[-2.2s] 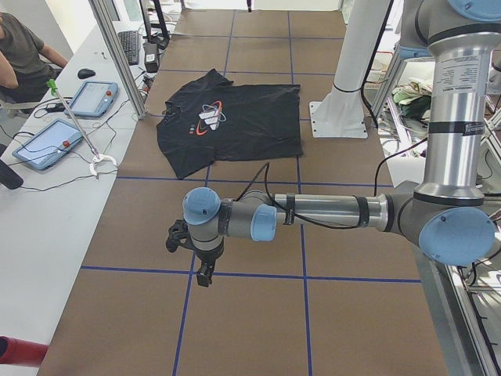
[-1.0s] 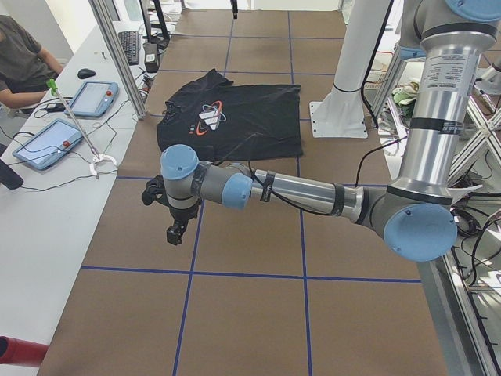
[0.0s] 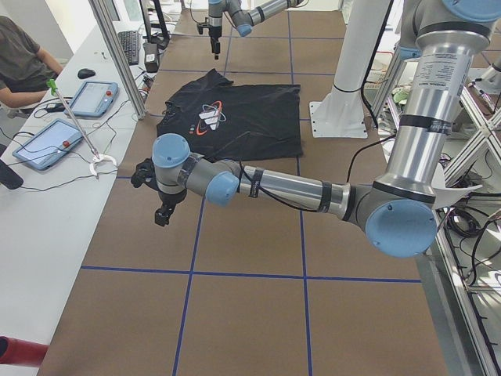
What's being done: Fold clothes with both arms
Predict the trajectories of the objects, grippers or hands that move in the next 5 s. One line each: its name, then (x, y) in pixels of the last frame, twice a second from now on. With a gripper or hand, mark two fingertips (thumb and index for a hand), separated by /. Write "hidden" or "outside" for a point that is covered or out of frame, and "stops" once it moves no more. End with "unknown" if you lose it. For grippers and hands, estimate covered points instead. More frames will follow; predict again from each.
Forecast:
robot's left gripper: (166, 221)/(181, 199) (166, 222)/(181, 200) (166, 222)/(181, 200) (166, 223)/(181, 200) (166, 222)/(181, 200) (166, 223)/(181, 201) (167, 224)/(182, 202) (167, 224)/(182, 201) (167, 223)/(182, 201) (165, 212)/(177, 189) (179, 185)/(187, 164)
robot's right gripper: (218, 58)/(215, 52) (215, 67)/(212, 61) (215, 71)/(213, 66) (215, 72)/(213, 69) (214, 71)/(214, 71) (209, 73)/(209, 73) (204, 89)/(204, 89) (194, 96)/(194, 96) (191, 100)/(191, 100) (197, 100)/(197, 94) (211, 85)/(211, 78)

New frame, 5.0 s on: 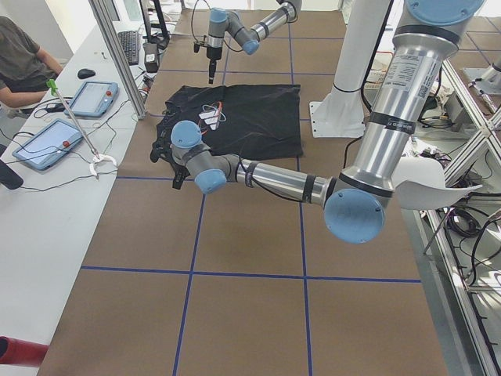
robot's left gripper: (179, 186)/(187, 165) (177, 178)/(184, 160) (177, 176)/(183, 160) (175, 179)/(180, 164) (176, 179)/(181, 166) (179, 179)/(183, 167) (179, 178)/(183, 169) (181, 172)/(181, 172) (183, 156)/(183, 156) (185, 127)/(185, 127) (188, 114)/(188, 114)
robot's right gripper: (210, 85)/(211, 79) (221, 74)/(221, 68) (225, 71)/(225, 65) stops

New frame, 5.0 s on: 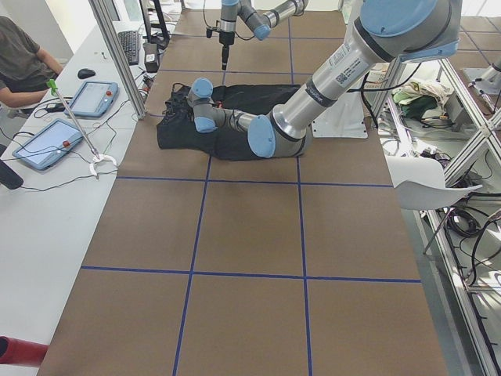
person's hand: outside outside outside outside outside outside outside outside (65, 58)/(69, 56) (75, 56)/(80, 54) (86, 55)/(92, 52)
robot's left gripper: (187, 114)/(187, 114) (190, 114)/(189, 109) (201, 117)/(200, 100) (227, 125)/(224, 106) (261, 143)/(257, 124) (289, 148)/(284, 130) (296, 151)/(292, 136) (299, 153)/(295, 138) (300, 155)/(296, 141) (301, 154)/(297, 142) (300, 149)/(299, 148)
robot's right gripper: (225, 70)/(226, 64) (224, 69)/(225, 64) (228, 68)/(231, 63) (244, 65)/(248, 61) (260, 70)/(263, 65) (264, 71)/(267, 66) stops

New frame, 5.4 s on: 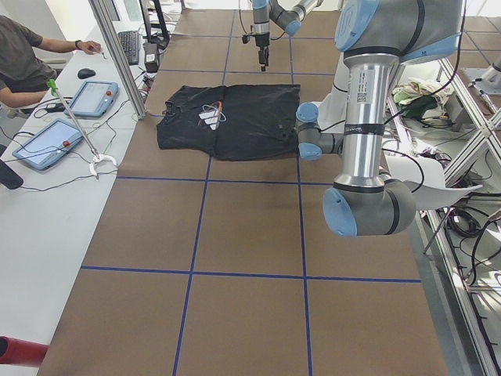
robot's right gripper: (265, 71)/(268, 66) (273, 76)/(275, 70) (284, 85)/(285, 78) (292, 88)/(292, 80) (296, 90)/(295, 83) (296, 91)/(296, 84) (297, 90)/(297, 83) (298, 90)/(297, 84) (299, 89)/(299, 87) (299, 88)/(299, 87) (297, 80)/(297, 80)

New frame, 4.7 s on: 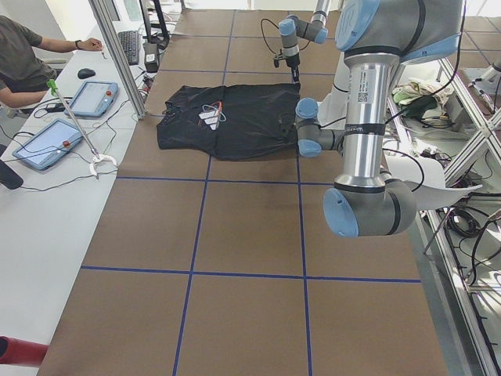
black printed T-shirt: (231, 121) (234, 121) (236, 120) (238, 119) (237, 118) (227, 118) (216, 118) (216, 117) (215, 115) (212, 114) (210, 114)
robot's left gripper: (301, 141)/(301, 141) (303, 146)/(303, 146) (306, 143)/(306, 143) (313, 136)/(313, 135) (309, 125)/(308, 125) (282, 121)/(282, 121) (244, 134)/(244, 134) (220, 131)/(220, 130) (206, 121)/(206, 121) (184, 120)/(184, 120) (176, 141)/(176, 141)
robot's right gripper: (299, 85)/(299, 85) (298, 78)/(298, 78) (304, 69)/(304, 69) (308, 65)/(308, 65) (292, 69)/(292, 69) (262, 62)/(262, 62) (237, 61)/(237, 61) (220, 58)/(220, 58) (214, 59)/(214, 59) (210, 60)/(210, 60) (207, 63)/(207, 63)

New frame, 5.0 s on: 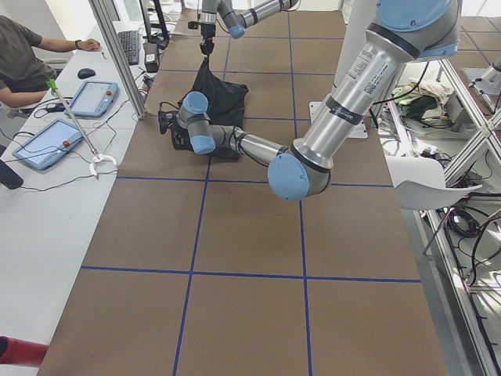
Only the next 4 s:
black printed T-shirt: (210, 114) (210, 115) (209, 116) (209, 117) (204, 117) (200, 117) stops
robot's left gripper: (176, 140)/(176, 140) (178, 141)/(178, 141) (176, 137)/(176, 137) (181, 138)/(181, 137) (177, 140)/(177, 140) (162, 158)/(162, 158) (161, 157)/(161, 157) (166, 143)/(165, 143) (173, 141)/(173, 140)
robot's right gripper: (207, 63)/(207, 63) (205, 65)/(205, 65) (201, 68)/(201, 68) (201, 74)/(201, 74) (200, 71)/(200, 71) (198, 63)/(198, 62) (198, 59)/(198, 59) (196, 62)/(196, 62) (197, 66)/(197, 66)

